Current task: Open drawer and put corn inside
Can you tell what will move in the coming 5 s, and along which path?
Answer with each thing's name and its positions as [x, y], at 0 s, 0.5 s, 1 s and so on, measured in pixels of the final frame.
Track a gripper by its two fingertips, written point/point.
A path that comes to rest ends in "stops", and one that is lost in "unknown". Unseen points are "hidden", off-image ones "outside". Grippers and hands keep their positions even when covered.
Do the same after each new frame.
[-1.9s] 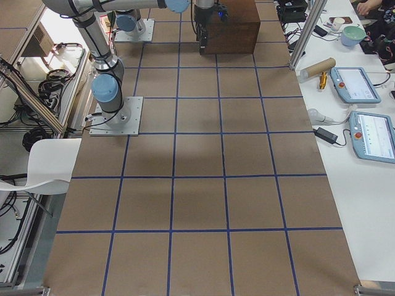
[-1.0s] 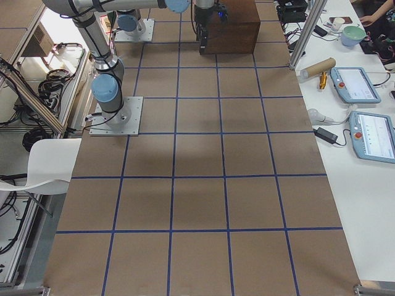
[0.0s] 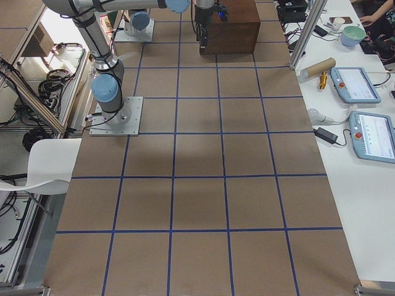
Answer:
robot's left gripper: outside outside outside/[215, 1] [218, 0]/[219, 2] [219, 3]/[220, 4] [219, 6]/[220, 7] [219, 8]/[220, 9] [218, 10]/[219, 11] [218, 10]/[219, 11] [217, 7]/[218, 9] [215, 4]/[217, 6]

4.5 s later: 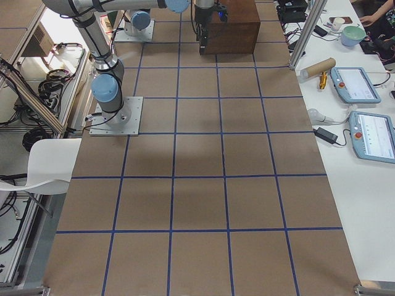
robot's left gripper: [217, 7]/[218, 9] [215, 4]/[217, 6] [214, 2]/[216, 4] [212, 1]/[214, 2] outside outside outside outside outside/[208, 4] stops

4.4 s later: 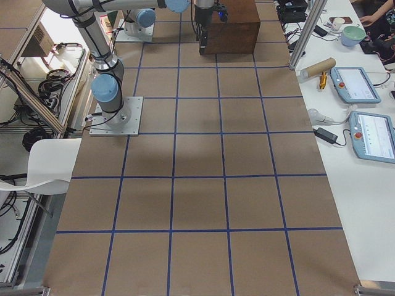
robot's left gripper: [208, 1]/[208, 6] [208, 2]/[208, 7] [208, 4]/[208, 7] [208, 4]/[208, 7] [208, 5]/[208, 6] [209, 1]/[209, 1] outside outside outside outside outside

